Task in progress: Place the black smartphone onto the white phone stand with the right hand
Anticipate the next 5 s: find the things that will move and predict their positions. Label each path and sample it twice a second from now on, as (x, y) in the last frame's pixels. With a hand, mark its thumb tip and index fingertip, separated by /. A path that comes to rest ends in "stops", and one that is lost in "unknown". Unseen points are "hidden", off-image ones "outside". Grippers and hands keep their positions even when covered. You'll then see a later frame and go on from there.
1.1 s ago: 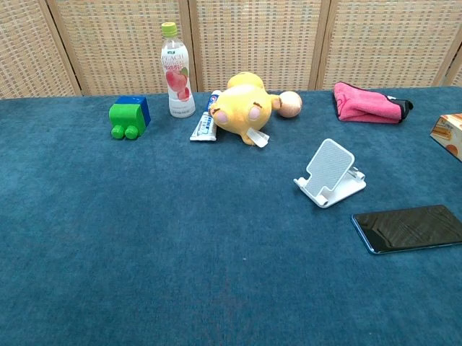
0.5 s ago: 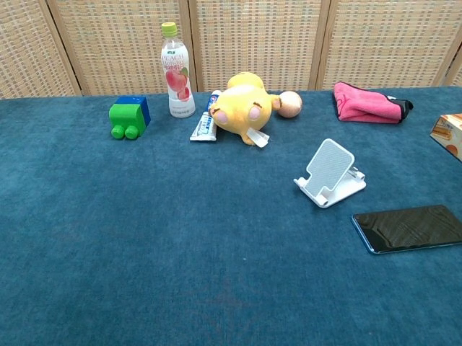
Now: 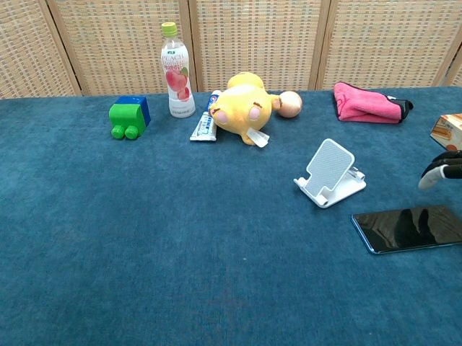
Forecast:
black smartphone: (410, 228) (410, 228) (410, 228) (410, 228) (406, 231) (416, 216) (387, 155) (356, 124) (350, 134) (357, 144) (351, 158)
right robot hand: (461, 234)/(422, 186) (459, 249)/(408, 195) (453, 254)/(405, 205) (449, 254)/(402, 206) (443, 255)/(401, 208) (455, 241)/(409, 192) (429, 175)/(379, 127) (397, 136)/(346, 96) (390, 136)/(336, 106) (398, 140)/(340, 116) (394, 152)/(333, 131)

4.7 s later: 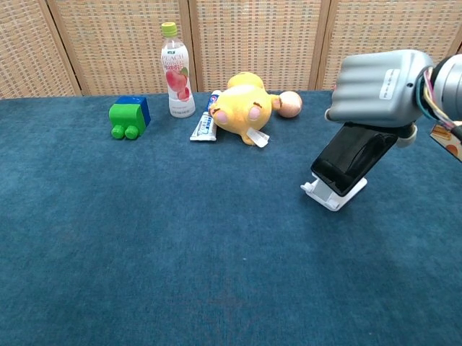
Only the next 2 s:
black smartphone: (357, 149) (348, 164) (349, 161) (346, 164) (346, 164)
right robot hand: (399, 143)/(339, 121) (390, 157)/(328, 138) (390, 154)/(321, 133) (383, 152)/(318, 133) (398, 137)/(323, 111)

